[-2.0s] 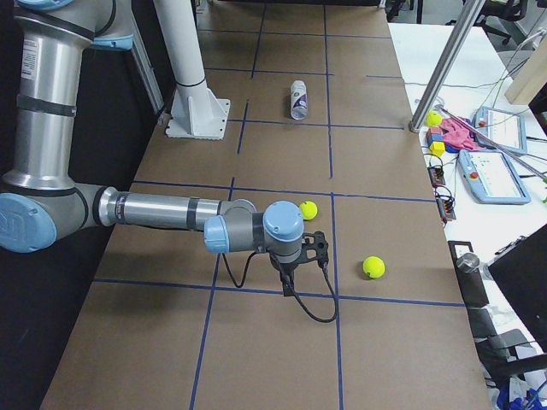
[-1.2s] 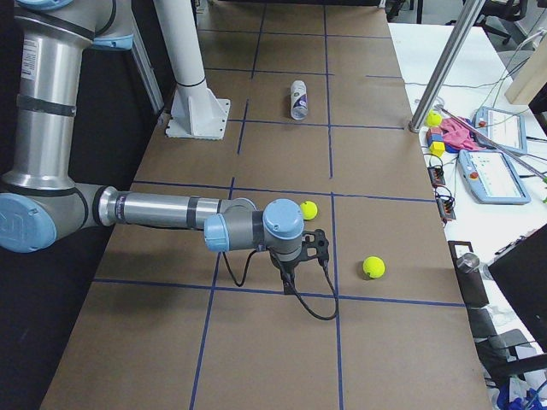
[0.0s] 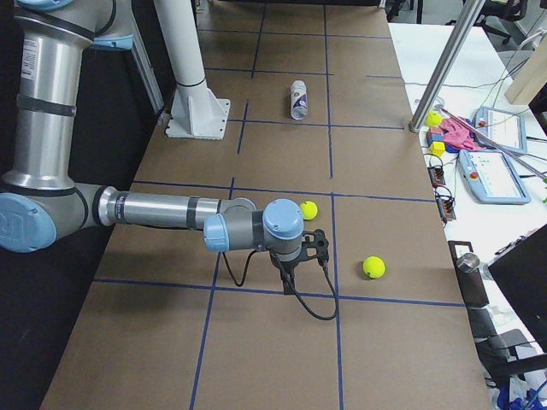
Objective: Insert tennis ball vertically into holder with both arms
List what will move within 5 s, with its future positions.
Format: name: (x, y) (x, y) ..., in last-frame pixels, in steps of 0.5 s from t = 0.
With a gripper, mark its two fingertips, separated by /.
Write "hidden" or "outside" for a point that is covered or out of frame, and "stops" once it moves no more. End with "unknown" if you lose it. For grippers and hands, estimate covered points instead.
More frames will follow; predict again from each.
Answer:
robot's left gripper: outside/(323, 3) (337, 8)/(329, 15) (342, 32)/(329, 37) (337, 56)/(320, 58) (324, 78)/(306, 81) (317, 83)/(297, 85) (315, 85)/(295, 87) (313, 96)/(294, 98) (308, 102)/(289, 104) stops

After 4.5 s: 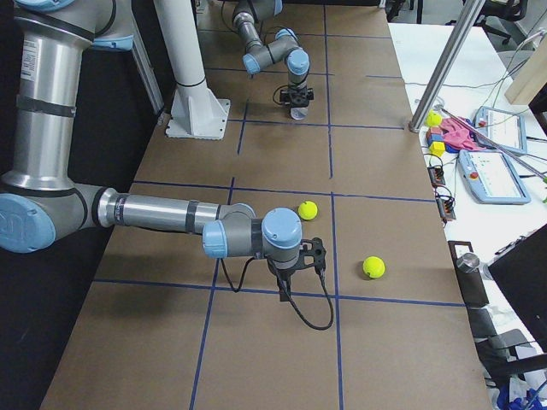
tennis ball can: (298, 100) (298, 100) (298, 100) (298, 100) (298, 100) (298, 100) (300, 98) (308, 89) stops
robot's left gripper: (306, 105)/(288, 106) (308, 106)/(290, 107) (308, 109)/(290, 111) (308, 111)/(290, 113) (306, 112)/(292, 113) (306, 112)/(293, 113) (310, 106)/(296, 109) (317, 101)/(303, 106) (317, 92)/(302, 98) (317, 81)/(301, 87) (315, 77)/(299, 82)

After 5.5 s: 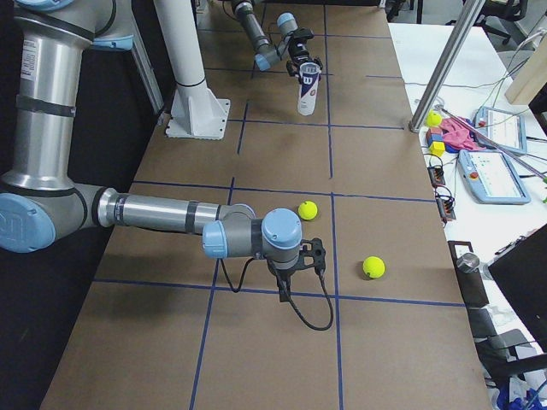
tennis ball can: (308, 89) (308, 96) (306, 101) stops
yellow tennis ball: (308, 210) (308, 210) (308, 210) (308, 210) (308, 210) (308, 210) (308, 211) (308, 212) (308, 212) (310, 198) (313, 174)
robot's left gripper: (318, 82)/(303, 85) (320, 88)/(305, 91) (317, 95)/(302, 98) stops
robot's right gripper: (282, 264)/(285, 294) (282, 263)/(285, 293) (283, 261)/(287, 291) (303, 243)/(309, 271) (327, 206)/(331, 231) (326, 187)/(330, 208) (313, 193)/(318, 213) (305, 200)/(310, 218) (305, 206)/(309, 223) (307, 206)/(310, 220) (311, 176)/(314, 188)

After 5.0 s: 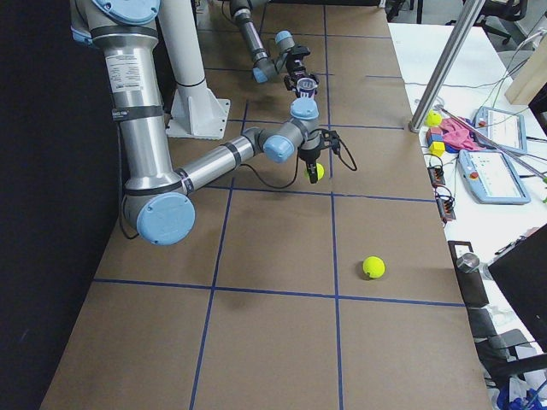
yellow tennis ball: (314, 172) (312, 142) (304, 92) (304, 71) (308, 66) hidden hidden hidden hidden hidden hidden
robot's right gripper: (311, 172)/(314, 185) (304, 117)/(305, 129) (298, 82)/(296, 94) (305, 68)/(303, 78) (306, 68)/(304, 78) (305, 71)/(303, 80) (305, 67)/(302, 81) (307, 67)/(304, 81) (319, 84)/(319, 99) (337, 119)/(343, 134) (353, 164)/(365, 183)

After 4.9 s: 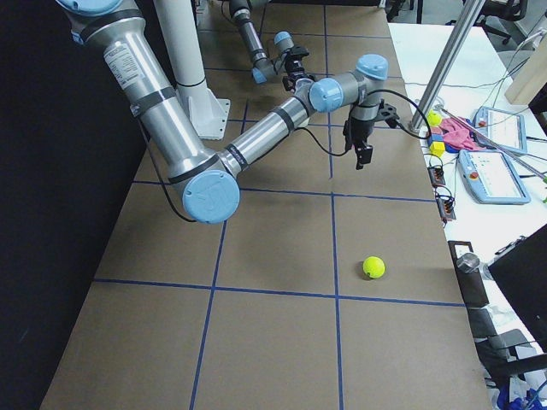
yellow tennis ball: (373, 267) (373, 267) (373, 267) (373, 267) (373, 267) (373, 267) (373, 267) (377, 255) (382, 236) (368, 196) (342, 143)
robot's right gripper: (348, 152)/(359, 170) (364, 205)/(379, 226) (363, 239)/(379, 260) (363, 249)/(380, 270) (366, 251)/(383, 271) (367, 256)/(385, 275) (364, 258)/(383, 277) (368, 261)/(381, 274) (377, 236)/(388, 250) (376, 189)/(384, 203) (343, 127)/(346, 141)

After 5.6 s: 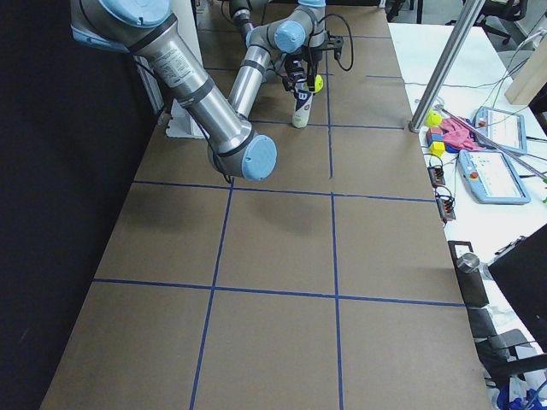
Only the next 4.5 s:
yellow tennis ball: (314, 84) (311, 78) (309, 72) (308, 67) hidden hidden hidden hidden hidden hidden
robot's left gripper: (314, 97)/(298, 100) (314, 98)/(298, 100) (314, 98)/(298, 100) (314, 97)/(298, 100) (314, 97)/(298, 100) (315, 97)/(299, 100) (316, 95)/(299, 98) (316, 91)/(298, 95) (317, 82)/(298, 86) (328, 75)/(309, 80)
robot's right gripper: (316, 83)/(315, 95) (313, 66)/(310, 76) (310, 64)/(308, 74) (309, 64)/(306, 75) (309, 62)/(305, 76) (308, 65)/(306, 79) (318, 81)/(318, 95) (323, 99)/(326, 113) (328, 113)/(333, 127) (335, 137)/(344, 154)

